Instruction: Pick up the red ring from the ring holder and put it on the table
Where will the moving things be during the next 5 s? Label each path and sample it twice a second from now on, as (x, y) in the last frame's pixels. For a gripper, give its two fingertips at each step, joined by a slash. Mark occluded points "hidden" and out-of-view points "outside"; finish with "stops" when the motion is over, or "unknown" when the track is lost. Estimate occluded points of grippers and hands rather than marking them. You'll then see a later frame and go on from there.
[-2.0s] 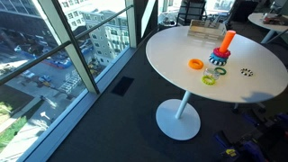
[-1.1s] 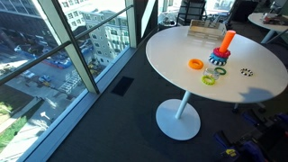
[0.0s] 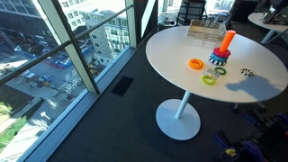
gripper: (286, 21)/(267, 21) (281, 29)/(260, 30) (272, 35)/(251, 35) (269, 36)/(249, 37) (268, 38)/(248, 38) (259, 42)/(239, 40) (249, 46)/(231, 45) (240, 50)/(223, 50) (236, 53)/(220, 52) (233, 54)/(217, 53) (230, 54)/(215, 53)

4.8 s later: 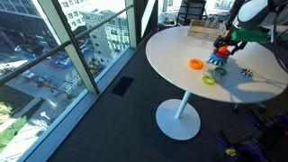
red ring: (221, 53) (221, 52) (221, 52) (221, 52) (221, 52) (221, 52) (221, 52) (221, 51) (221, 50) (221, 49) (225, 43)
gripper: (231, 54)/(216, 53) (230, 54)/(215, 52) (233, 52)/(218, 51) (233, 53)/(217, 51) (233, 55)/(218, 54) (232, 55)/(216, 54) (231, 56)/(215, 54) (228, 55)/(215, 54) (226, 55)/(216, 54) (228, 53)/(217, 52) (232, 48)/(221, 47)

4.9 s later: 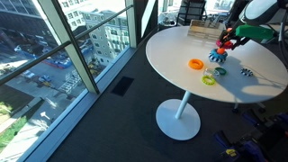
red ring: (225, 44) (229, 37) (231, 28) (229, 24) (224, 31) (222, 44) (221, 57) (220, 67) stops
gripper: (231, 49)/(221, 48) (236, 42)/(224, 40) (240, 34)/(228, 31) (237, 29)/(226, 26) (232, 37)/(220, 34) (230, 50)/(219, 49) (230, 63)/(218, 63) (230, 70)/(218, 69) (235, 66)/(219, 66) (244, 60)/(227, 61) (256, 54)/(237, 56)

